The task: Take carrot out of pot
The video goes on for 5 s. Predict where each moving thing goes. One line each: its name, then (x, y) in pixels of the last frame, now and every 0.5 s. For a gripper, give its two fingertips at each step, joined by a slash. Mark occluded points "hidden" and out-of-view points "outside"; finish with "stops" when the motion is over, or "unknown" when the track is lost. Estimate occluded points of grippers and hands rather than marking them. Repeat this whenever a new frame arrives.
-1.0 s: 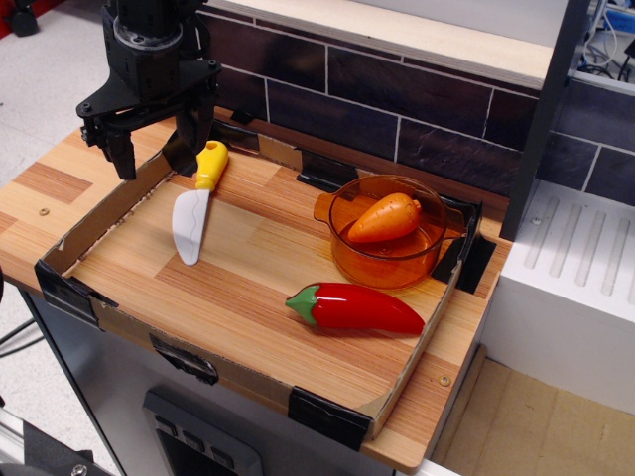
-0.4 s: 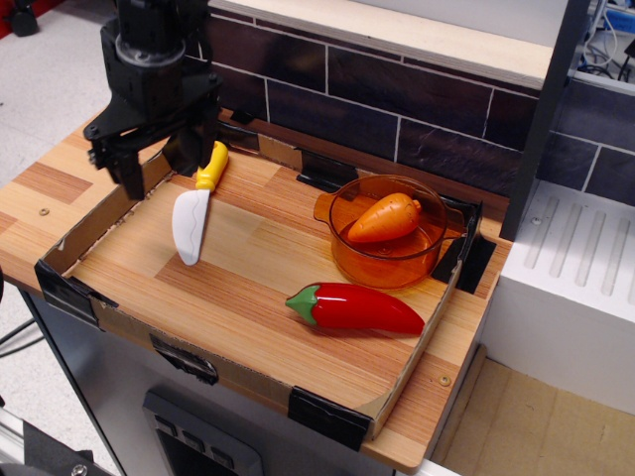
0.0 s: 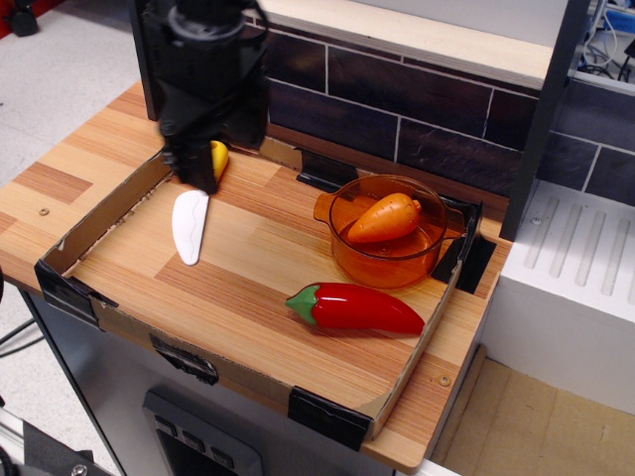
orange toy carrot: (385, 219) (385, 219) (385, 219) (385, 219) (383, 219) (386, 215) (386, 216) (376, 224) (374, 161) (281, 166) (242, 201)
black robot gripper: (205, 193)/(248, 152) (326, 187)/(322, 146) (387, 212)/(365, 167) (396, 239)/(373, 195) (406, 248)/(382, 204) (398, 245)/(378, 205) (393, 243)/(378, 209) (381, 250)/(368, 215) (371, 190)/(359, 159) (273, 199)/(263, 165) (233, 233)/(229, 199)

